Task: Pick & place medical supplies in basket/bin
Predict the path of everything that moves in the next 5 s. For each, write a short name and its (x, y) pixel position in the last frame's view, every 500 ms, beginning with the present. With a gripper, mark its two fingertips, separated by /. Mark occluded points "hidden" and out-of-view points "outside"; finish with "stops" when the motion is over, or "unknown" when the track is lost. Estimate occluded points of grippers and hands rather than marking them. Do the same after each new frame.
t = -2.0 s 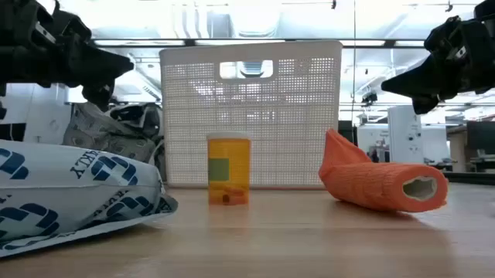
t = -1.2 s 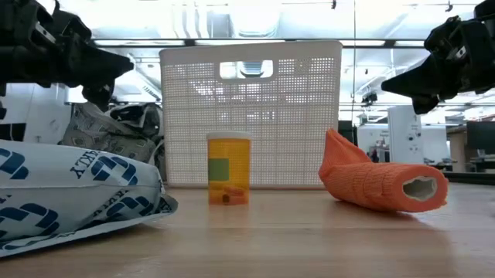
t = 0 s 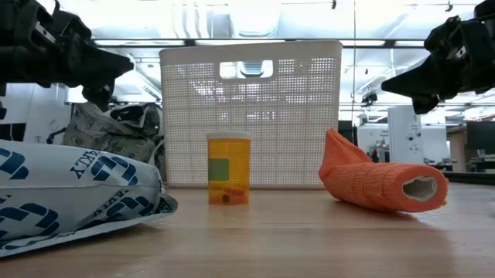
small white roll: hidden hidden hidden hidden hidden hidden hidden hidden (359, 1) (312, 9) hidden
robot's right gripper: (381, 87)/(381, 87) (381, 87)/(381, 87) (379, 50)/(379, 50) outside outside outside outside outside (377, 30)/(381, 35) outside (277, 53)/(279, 56)

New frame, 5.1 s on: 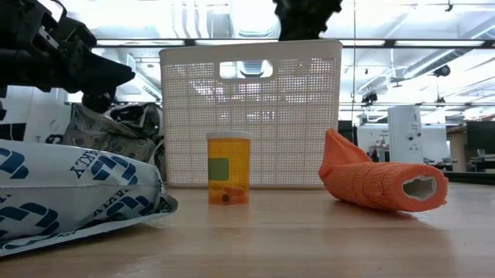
white perforated plastic basket: (251, 114) (253, 115) (265, 114) stops
robot's right gripper: (274, 64)/(277, 66) (270, 94)/(273, 96) (266, 63)/(268, 65) (248, 81)/(249, 82) (248, 129)/(249, 130) (248, 155)/(250, 155) (245, 149)/(254, 151) (244, 80)/(256, 89) outside outside (364, 56)/(393, 65)

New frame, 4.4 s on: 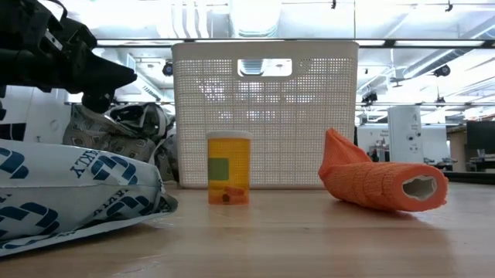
orange bandage roll: (381, 180) (381, 180) (381, 180) (381, 180) (384, 180) (396, 178) (394, 157) (343, 128) (292, 100) (261, 100) (267, 126)
robot's right gripper: outside (370, 35)/(396, 44) (354, 119)/(390, 130) (341, 136)/(390, 154) (325, 167)/(383, 192) (351, 191)/(396, 207) (340, 146)/(360, 156) outside (234, 32)/(241, 38) (253, 104)/(260, 107) (256, 123)/(264, 125)

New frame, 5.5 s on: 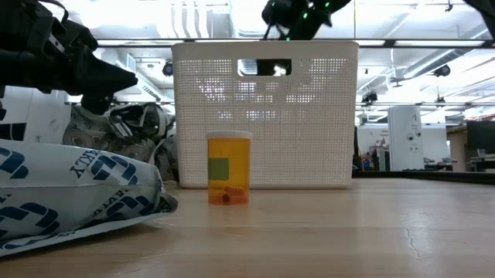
amber pill bottle with white cap: (229, 168) (229, 168) (229, 168) (229, 168) (229, 168) (229, 168) (228, 168) (228, 168) (226, 168) (218, 159) (173, 90)
robot's right gripper: (254, 94)/(270, 101) outside/(244, 8) outside outside (230, 53)/(221, 84) (206, 82)/(199, 105) (216, 109)/(208, 120) (236, 143)/(223, 146) (235, 162)/(224, 163) (224, 154)/(218, 157) (182, 86)/(180, 95)

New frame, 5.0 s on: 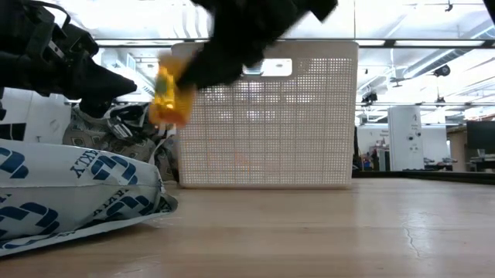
amber pill bottle with white cap: (173, 90) (168, 1) (219, 27) (241, 97) hidden hidden hidden hidden hidden hidden hidden
robot's right gripper: (182, 86)/(180, 95) outside (218, 21)/(220, 29) (253, 101)/(258, 105) (270, 134)/(275, 137) (267, 135)/(274, 140) (251, 93)/(261, 102) outside/(226, 3) outside outside outside/(373, 0)

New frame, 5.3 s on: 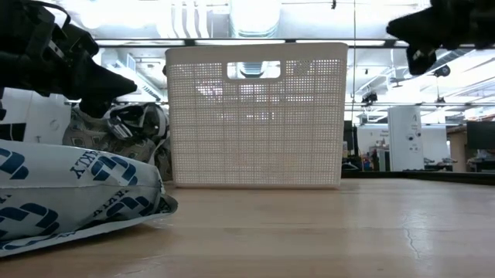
white packet with blue logos: (77, 193) (77, 193) (77, 193) (77, 193) (77, 193) (77, 193) (77, 193) (74, 193) (72, 190) (69, 190) (66, 193)
robot's left gripper: (132, 85)/(131, 83) (134, 69)/(133, 66) outside outside outside outside outside outside outside outside outside
robot's right gripper: (385, 29)/(384, 31) (390, 61)/(390, 61) (385, 71)/(385, 71) (383, 74)/(383, 74) stops

